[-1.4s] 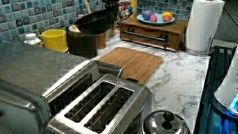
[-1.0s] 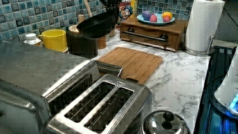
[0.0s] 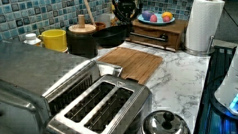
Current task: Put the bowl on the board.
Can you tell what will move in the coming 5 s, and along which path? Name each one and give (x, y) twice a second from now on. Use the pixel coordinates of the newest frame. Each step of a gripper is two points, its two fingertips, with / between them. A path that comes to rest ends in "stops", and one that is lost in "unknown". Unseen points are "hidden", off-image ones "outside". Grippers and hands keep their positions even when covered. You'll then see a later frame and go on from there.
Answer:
black bowl: (111, 37) (126, 40) (129, 39) (130, 40) (131, 46) (133, 48) stops
black robot gripper: (126, 34)/(129, 35) (140, 39)/(143, 40) (142, 40)/(145, 41) (142, 41)/(145, 42) (144, 46)/(147, 47) (141, 47)/(150, 49) (140, 48)/(151, 50) (139, 48)/(151, 50) (139, 47)/(151, 49) stops

